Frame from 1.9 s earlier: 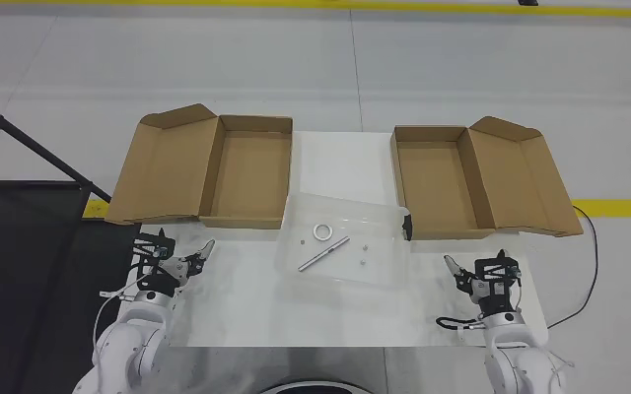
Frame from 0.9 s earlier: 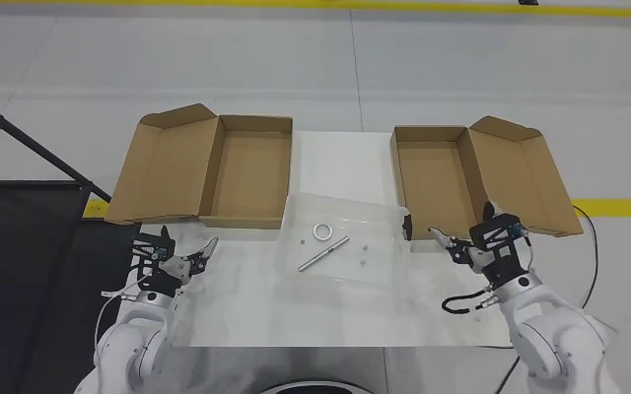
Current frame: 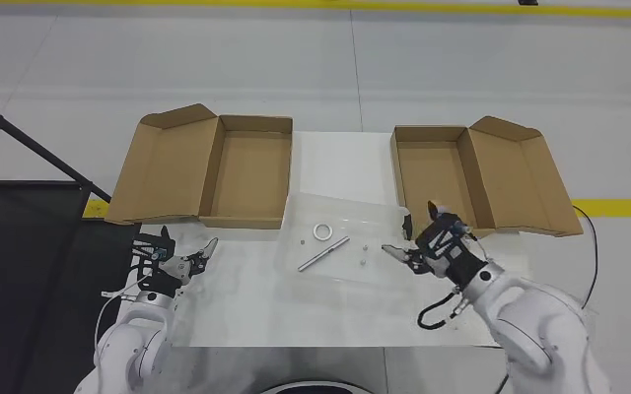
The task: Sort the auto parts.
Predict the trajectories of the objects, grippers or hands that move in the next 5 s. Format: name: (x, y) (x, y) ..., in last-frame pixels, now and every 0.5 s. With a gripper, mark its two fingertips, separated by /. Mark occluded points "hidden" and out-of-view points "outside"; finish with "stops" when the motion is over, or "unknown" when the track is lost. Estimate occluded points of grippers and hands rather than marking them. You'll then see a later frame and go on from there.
small silver nut: (365, 247) hidden (365, 247) (365, 247) (365, 247) (365, 247) (365, 247) (364, 245) (375, 213) (399, 177) (402, 176)
robot's right gripper: (381, 248)/(433, 201) (359, 249)/(399, 202) (347, 257)/(381, 207) (357, 253)/(375, 228) (358, 252)/(373, 233) (359, 252)/(374, 232) (359, 253)/(374, 234) (363, 247)/(365, 243) (370, 216)/(370, 215) (402, 177)/(403, 177) (401, 176)/(402, 176)

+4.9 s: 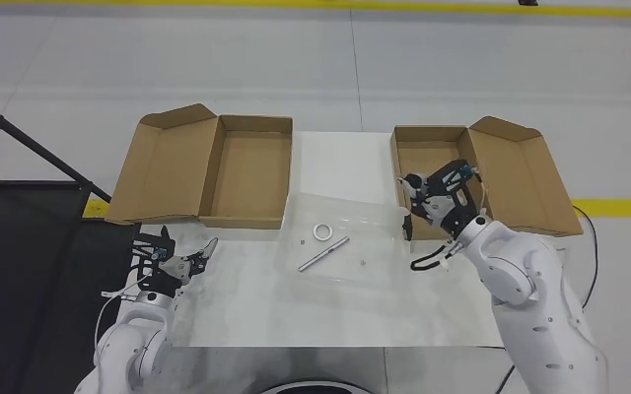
small silver nut: (399, 178) (415, 168) (431, 158) hidden hidden hidden (431, 177) stops
robot's right gripper: (401, 178)/(402, 178) (430, 148)/(431, 148) (431, 152)/(432, 152) (431, 172)/(432, 172) (429, 176)/(435, 174) (426, 170)/(441, 163) (401, 176)/(453, 150) (375, 222)/(414, 175) (364, 241)/(391, 189) (356, 254)/(361, 235) (358, 272)/(362, 248)

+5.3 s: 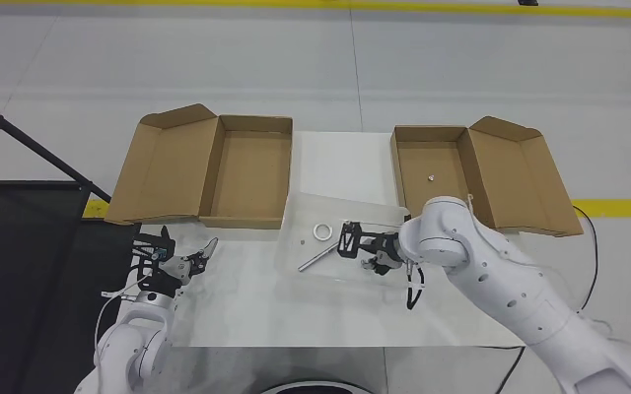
small silver nut: (363, 262) (363, 262) (360, 259) (362, 216) (383, 196) (406, 190) hidden hidden hidden hidden hidden
robot's right gripper: (363, 269)/(367, 247) (362, 269)/(366, 250) (360, 258)/(360, 257) (355, 214)/(356, 214) (399, 189)/(399, 188) (409, 189)/(409, 189) (435, 189)/(436, 189) (436, 187)/(437, 187) (434, 190)/(435, 189) stops

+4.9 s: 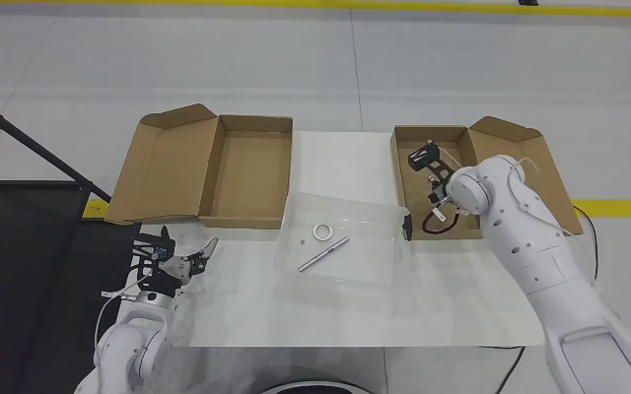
robot's left gripper: (159, 228)/(220, 241) (159, 228)/(220, 241) (159, 228)/(220, 241) (158, 228)/(220, 241) (158, 228)/(220, 241) (158, 228)/(220, 241) (178, 196)/(241, 230) (238, 172)/(285, 233) (262, 181)/(302, 242) (307, 188)/(326, 249) (313, 198)/(329, 258)
robot's right gripper: (433, 191)/(433, 191) (430, 199)/(432, 198) (425, 194)/(449, 180) (383, 196)/(417, 156) (362, 217)/(394, 160) (338, 236)/(360, 177) (341, 240)/(363, 173) (373, 254)/(401, 182) (374, 258)/(401, 185) (416, 251)/(454, 185) (419, 251)/(458, 186)

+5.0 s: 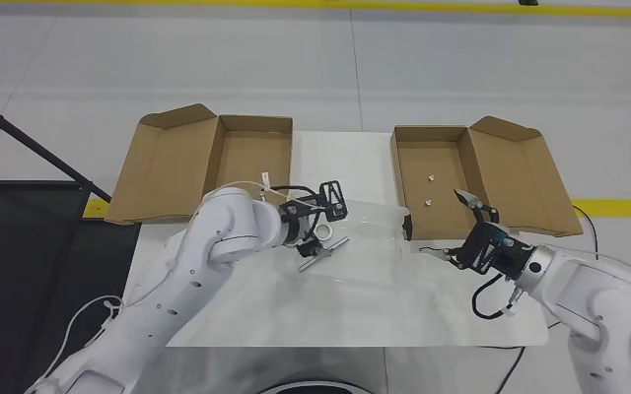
silver metal ring: (322, 231) (322, 231) (322, 231) (322, 231) (321, 227) (317, 217) (312, 206) (308, 202) (291, 170) (259, 163) (251, 168)
robot's left gripper: (313, 198)/(329, 258) (312, 202)/(333, 255) (313, 206)/(332, 247) (317, 212)/(333, 247) (316, 214)/(331, 245) (323, 223)/(331, 240) (321, 202)/(332, 220) (299, 189)/(313, 206) (285, 154)/(301, 164) (235, 159)/(253, 160) (242, 166)/(259, 168)

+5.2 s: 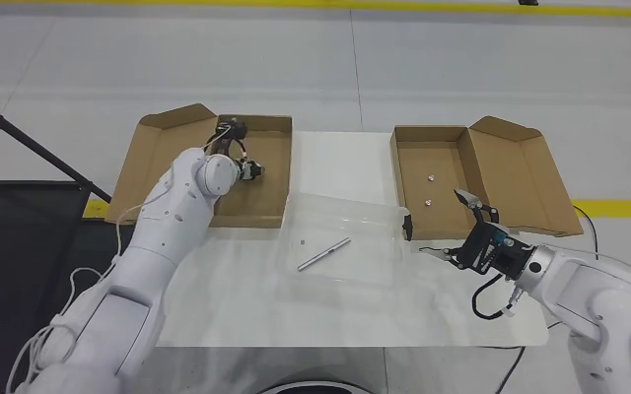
silver metal rod: (323, 254) (323, 253) (323, 253) (323, 253) (323, 253) (323, 253) (328, 248) (335, 233) (338, 194) (293, 173) (259, 162)
robot's left gripper: (242, 167)/(264, 168) (250, 142)/(298, 152) (313, 175)/(350, 220) (329, 225)/(345, 249) (323, 230)/(339, 257) (325, 237)/(338, 260) (328, 247)/(333, 256) (342, 227)/(343, 228) (345, 183)/(346, 184) (318, 158)/(319, 159) (254, 167)/(256, 167)

